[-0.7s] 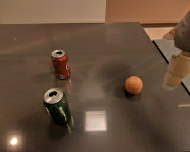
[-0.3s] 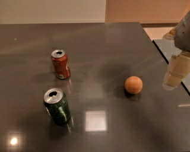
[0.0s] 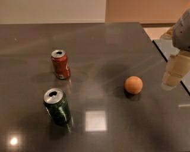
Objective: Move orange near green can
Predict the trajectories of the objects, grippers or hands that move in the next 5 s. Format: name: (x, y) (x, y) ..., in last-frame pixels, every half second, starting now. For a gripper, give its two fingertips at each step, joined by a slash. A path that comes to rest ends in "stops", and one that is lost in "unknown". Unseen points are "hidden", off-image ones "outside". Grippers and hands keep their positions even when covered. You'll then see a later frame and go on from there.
orange: (134, 85) (134, 85) (134, 85) (134, 85) (134, 85) (134, 86) (135, 88) (135, 89) (128, 87) (116, 87) (103, 90)
robot gripper: (166, 87)/(161, 37) (155, 95)/(149, 46) (146, 102)/(139, 55) (140, 107)/(133, 61) (138, 109)/(131, 65) (136, 107)/(129, 69) (133, 101)/(128, 76) (130, 96)/(127, 80) (123, 94)/(120, 78) (112, 94)/(108, 77) (99, 97)/(94, 81)

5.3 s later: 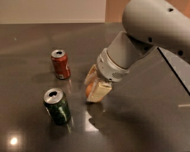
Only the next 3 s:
orange: (95, 92) (87, 95) (83, 98) (82, 100) (82, 101) (88, 97) (108, 87)
robot gripper: (91, 100)/(86, 83) (83, 103)/(78, 86) (79, 107)/(74, 89) (78, 109)/(73, 92) (77, 110)/(72, 93) (80, 113)/(72, 87) (86, 124)/(72, 76)

